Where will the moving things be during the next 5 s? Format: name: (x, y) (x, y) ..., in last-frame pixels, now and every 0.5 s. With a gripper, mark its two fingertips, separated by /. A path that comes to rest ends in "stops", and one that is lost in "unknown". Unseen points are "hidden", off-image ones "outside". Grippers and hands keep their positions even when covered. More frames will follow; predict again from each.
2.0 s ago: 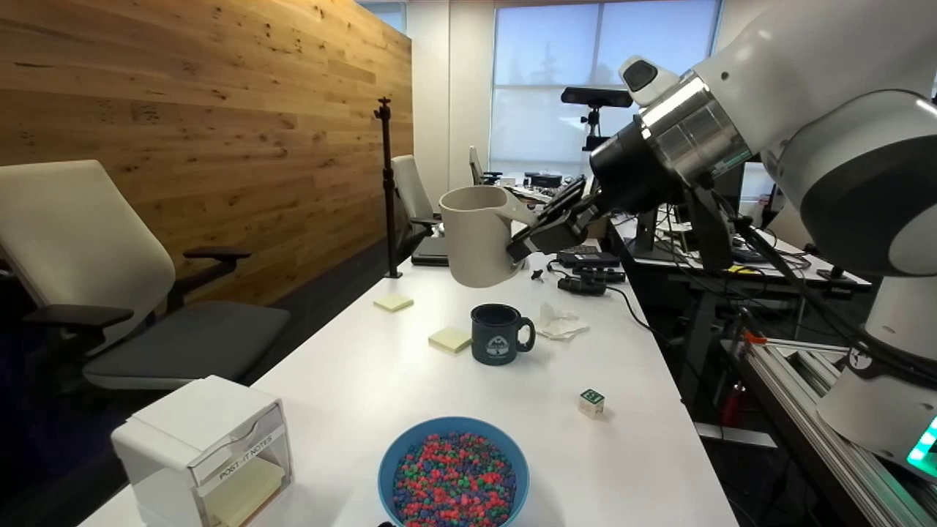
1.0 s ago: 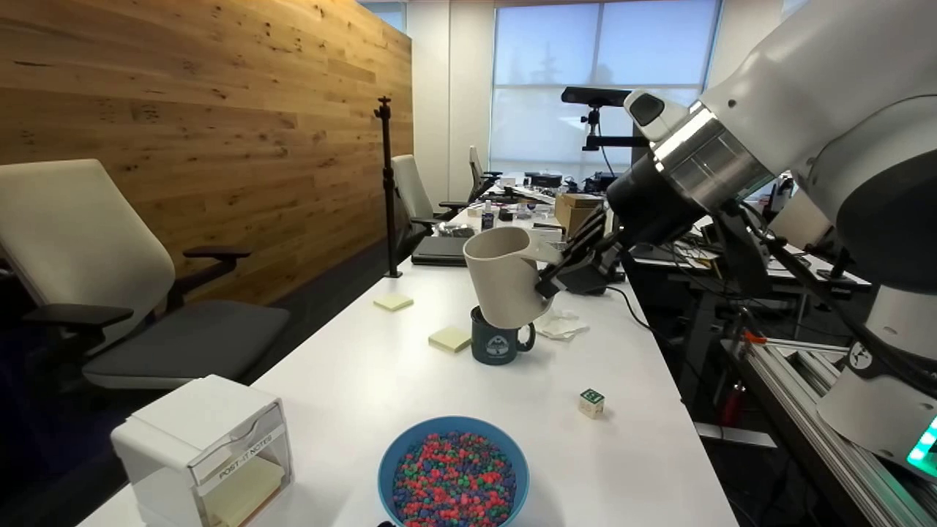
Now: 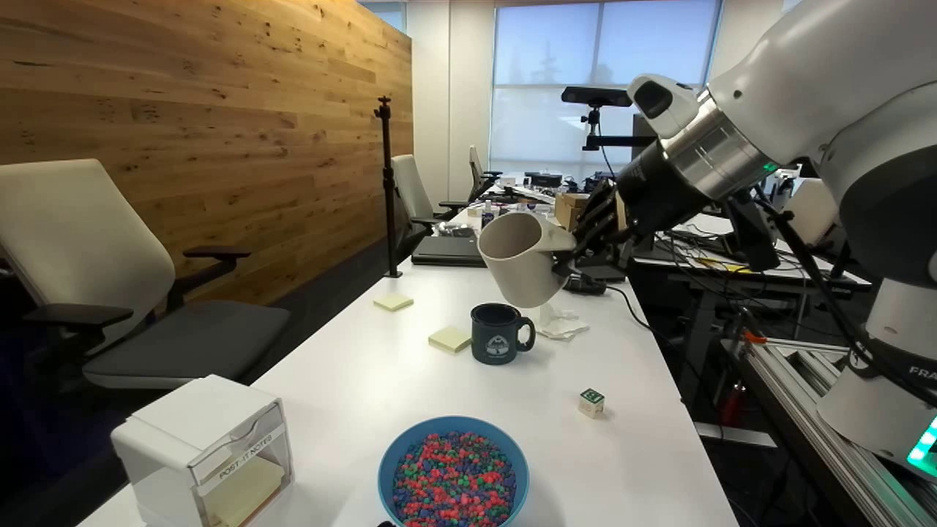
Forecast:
white mug: (523, 259) (523, 246) (521, 235) (520, 229) (518, 228) (517, 230) (515, 233) (526, 241) (528, 253) (525, 267) (520, 285)
gripper: (559, 259)/(559, 272) (560, 246)/(560, 259) (558, 232)/(560, 247) (560, 223)/(561, 238) (554, 219)/(557, 236) (550, 215)/(554, 233) (553, 222)/(557, 240) (560, 228)/(564, 245) (562, 237)/(567, 253) (557, 248)/(562, 265) (552, 265)/(557, 282)

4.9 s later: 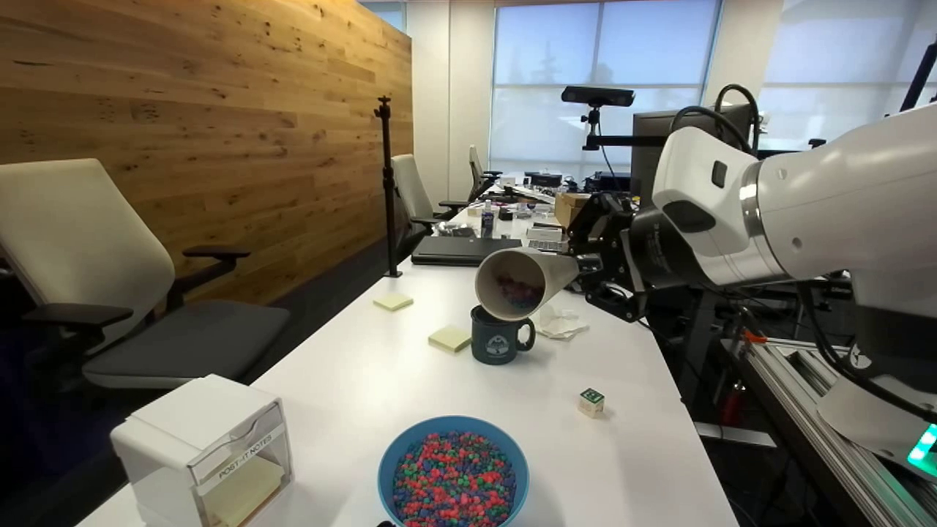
white mug: (521, 283) (515, 305) (510, 332) (505, 353) (497, 353) (489, 353) (490, 364) (486, 366) (480, 360) (474, 350) (472, 342)
gripper: (553, 263)/(558, 280) (547, 287)/(553, 304) (542, 314)/(548, 331) (534, 332)/(541, 349) (526, 334)/(532, 350) (515, 328)/(522, 343) (513, 337)/(521, 351) (509, 342)/(518, 354) (491, 335)/(501, 346) (488, 323)/(499, 333) (489, 316)/(500, 325)

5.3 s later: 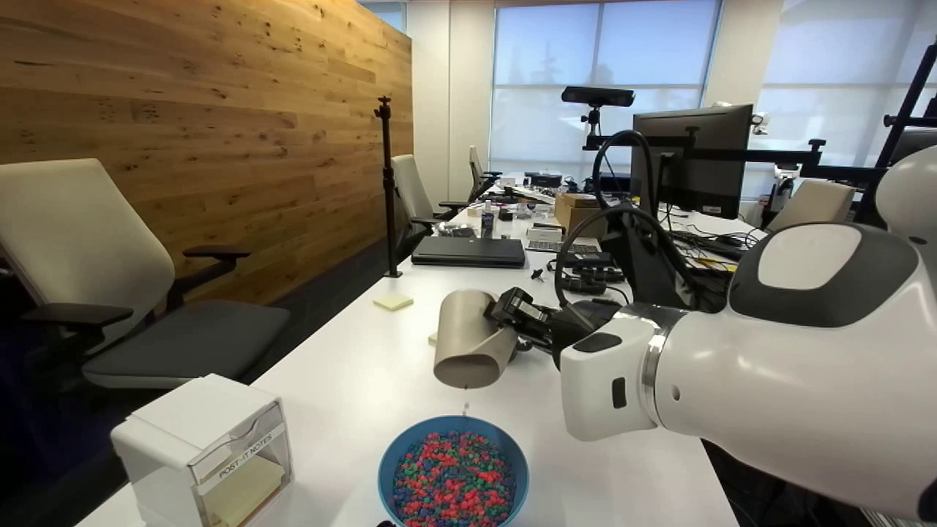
white mug: (473, 338) (473, 335) (472, 336) (470, 331) (463, 298) (462, 251) (450, 229) (439, 238) (443, 268) (439, 313) (408, 360)
gripper: (489, 314)/(501, 322) (489, 311)/(500, 319) (491, 313)/(502, 323) (493, 306)/(503, 319) (491, 272)/(499, 288) (495, 234)/(500, 249) (485, 218)/(487, 232) (470, 238)/(467, 250) (477, 273)/(471, 282) (470, 326)/(463, 333) (449, 370)/(434, 388)

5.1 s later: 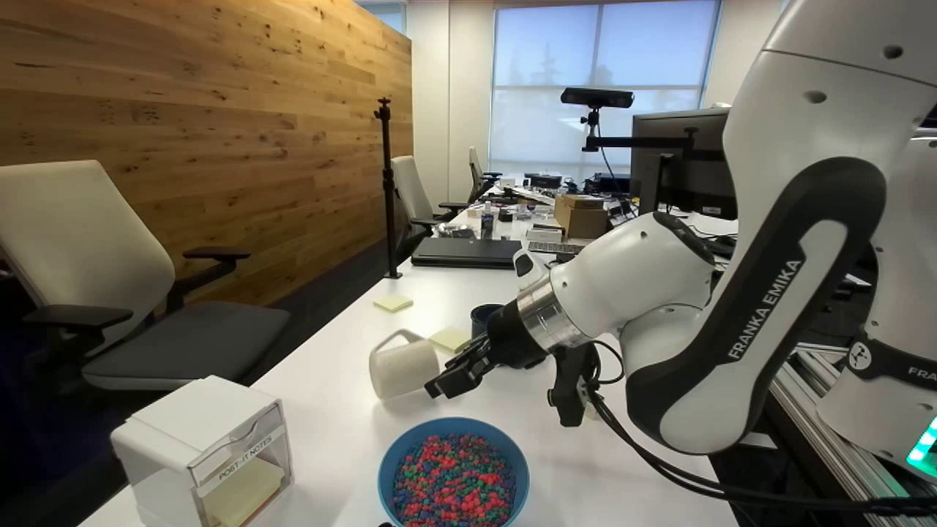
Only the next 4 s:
white mug: (404, 366) (389, 338) stops
gripper: (447, 372)/(430, 391) (435, 370)/(404, 402) stops

